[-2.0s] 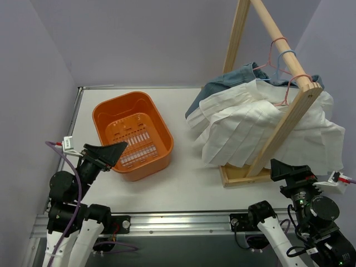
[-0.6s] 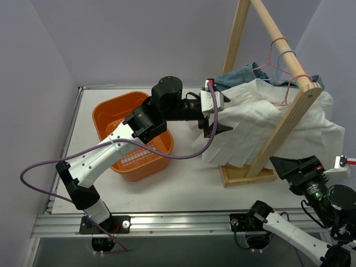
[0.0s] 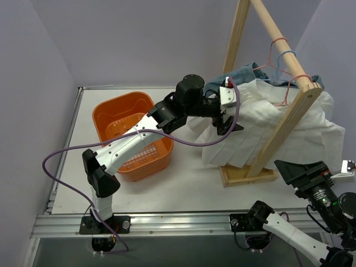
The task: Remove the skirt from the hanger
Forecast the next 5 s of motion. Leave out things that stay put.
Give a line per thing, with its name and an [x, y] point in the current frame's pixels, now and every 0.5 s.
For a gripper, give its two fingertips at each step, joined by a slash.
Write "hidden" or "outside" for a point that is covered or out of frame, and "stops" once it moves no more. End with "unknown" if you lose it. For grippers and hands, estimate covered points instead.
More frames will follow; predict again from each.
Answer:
white pleated skirt: [271, 136] [272, 132] [265, 120] [237, 127] [197, 154] [184, 165] [183, 169] stops
pink wire hanger: [284, 110] [280, 103] [267, 84] [239, 93] [210, 123] [198, 136] [197, 141] stops
robot's left gripper: [241, 104]/[244, 129] [242, 122]/[243, 123] [230, 110]/[230, 111] [200, 123]/[200, 124] [177, 146]/[178, 147] [163, 160]/[164, 160] [166, 162]/[167, 163] [167, 163]/[167, 163] [167, 162]/[168, 162] [165, 164]/[165, 164] [165, 164]/[166, 165]
robot's right gripper: [276, 160]/[284, 169] [271, 154]/[285, 164] [265, 155]/[281, 165] [263, 154]/[281, 162] [231, 154]/[253, 156] [219, 151]/[237, 151] [238, 135]/[255, 124] [217, 119]/[229, 108] [178, 135]/[193, 124] [179, 126]/[196, 120] [175, 121]/[186, 118]

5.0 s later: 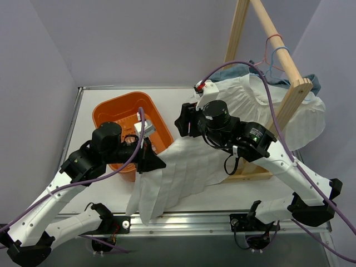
white pleated skirt: [183, 169] [183, 169] [183, 169] [182, 170] [182, 170] [184, 170] [191, 169] [194, 167] [178, 164] [182, 173] [194, 186]
pink wire hanger: [197, 141] [197, 141] [198, 141] [199, 142] [201, 144] [206, 146] [212, 145] [217, 145] [210, 146] [203, 137] [197, 126]
robot's left gripper: [165, 164]/[166, 165] [165, 164]/[166, 165] [165, 164]/[165, 165] [165, 164]/[165, 165] [164, 163]/[165, 165] [147, 157]/[155, 172] [147, 165]/[153, 174] [146, 163]/[146, 163] [120, 160]/[120, 160] [107, 162]/[107, 162] [155, 160]/[155, 160]
robot's right gripper: [175, 122]/[185, 119] [181, 121]/[184, 120] [183, 122]/[190, 121] [188, 122]/[193, 121] [188, 123]/[188, 123] [202, 123]/[202, 123] [213, 124]/[213, 124] [221, 124]/[221, 124] [219, 124]/[219, 124] [241, 117]/[242, 117] [215, 110]/[215, 110]

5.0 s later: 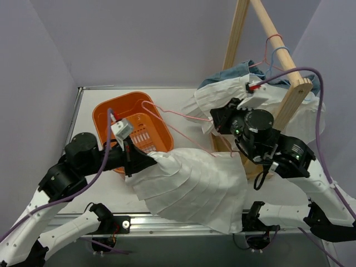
white pleated skirt: [195, 187] [169, 183] [143, 145] [133, 108] [132, 112] [129, 118] [127, 127] [138, 131] [140, 137] stops
pink wire hanger: [196, 126] [189, 88] [200, 93] [207, 105] [206, 109] [205, 113] [205, 114] [205, 118] [206, 130] [211, 147] [211, 154]
robot's left gripper: [157, 160]/[157, 160] [148, 143]/[148, 143] [111, 63]/[111, 63] [111, 44]/[111, 44] [108, 64]/[108, 64] [119, 90]/[119, 90] [112, 84]/[112, 84] [127, 96]/[131, 95] [120, 101]/[137, 107] [142, 112]/[148, 137] [165, 141]/[163, 164]
robot's right gripper: [212, 109]/[212, 109] [214, 67]/[214, 67] [228, 76]/[228, 76] [225, 82]/[225, 82] [222, 86]/[222, 86] [220, 91]/[220, 91] [219, 92]/[219, 92] [217, 94]/[217, 94] [210, 105]/[210, 105] [211, 124]/[211, 124] [211, 129]/[211, 129]

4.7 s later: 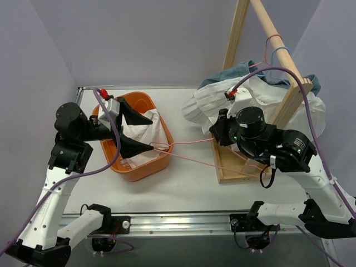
pink wire hanger: [212, 152] [210, 155] [212, 140] [219, 118] [225, 95] [255, 87] [271, 97] [273, 106] [271, 105] [269, 102] [269, 103]
robot's left gripper: [153, 122]/[154, 146] [165, 145]/[163, 168] [160, 151]/[160, 151] [158, 147]/[158, 147] [174, 117]/[174, 117] [198, 102]/[198, 102] [220, 113]/[220, 113] [216, 121]/[217, 124] [192, 94]/[203, 114] [203, 74]/[213, 95] [209, 60]/[220, 80]
robot's right gripper: [210, 128]/[210, 128] [211, 129]/[211, 129] [202, 134]/[219, 127] [226, 122]/[226, 122] [263, 93]/[263, 93] [287, 69]/[287, 69] [285, 66]/[285, 66] [287, 71]/[287, 71] [284, 75]/[284, 75] [281, 74]/[281, 74] [280, 74]/[280, 74]

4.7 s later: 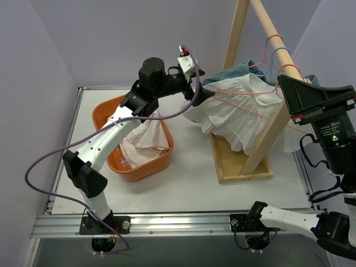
white ruffled skirt: [254, 112] [254, 112] [254, 112] [252, 109] [249, 104] [246, 99] [201, 119] [167, 145] [167, 154] stops
blue wire hanger: [271, 83] [271, 83] [271, 83] [266, 76] [259, 68] [252, 59] [214, 83] [188, 110] [185, 119] [186, 117] [188, 120]
robot's left gripper: [205, 72]/[215, 92] [218, 60]/[225, 81] [224, 74]/[227, 91] [238, 88]/[240, 99] [240, 96]/[240, 97] [224, 81]/[224, 81] [189, 99]/[189, 99] [164, 130]/[164, 130] [160, 140]/[160, 140] [162, 139]/[162, 139] [158, 136]/[163, 143]
robot's right gripper: [280, 74]/[280, 74] [276, 73]/[276, 73] [269, 75]/[269, 75] [266, 76]/[266, 76] [268, 77]/[268, 77] [269, 77]/[269, 77] [244, 75]/[247, 75] [177, 98]/[184, 98] [176, 98]/[184, 97] [173, 103]/[179, 102] [176, 108]/[178, 108]

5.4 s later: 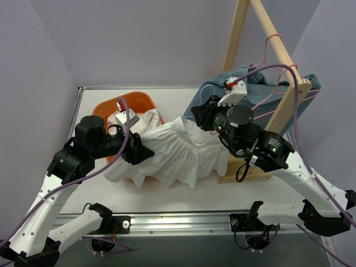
white ruffled skirt: [174, 153] [182, 151] [177, 150] [180, 150] [191, 158] [188, 158] [186, 158] [186, 158] [186, 157] [185, 157] [183, 156]
blue wire hanger: [199, 122] [214, 125] [217, 128] [225, 130] [220, 131] [207, 128] [204, 127] stops
robot's left gripper: [146, 144]/[154, 153] [136, 148]/[136, 148] [113, 138]/[113, 138] [119, 136]/[119, 136] [137, 137]/[146, 145] [147, 118]/[155, 122] [162, 126]/[171, 131] [170, 126]/[179, 131] [171, 124]/[181, 129] [173, 125]/[179, 128] [171, 125]/[176, 128]
robot's right gripper: [193, 107]/[195, 107] [215, 109]/[217, 109] [216, 113]/[218, 114] [227, 115]/[228, 116] [223, 113]/[225, 113] [207, 112]/[208, 112] [203, 111]/[205, 111] stops

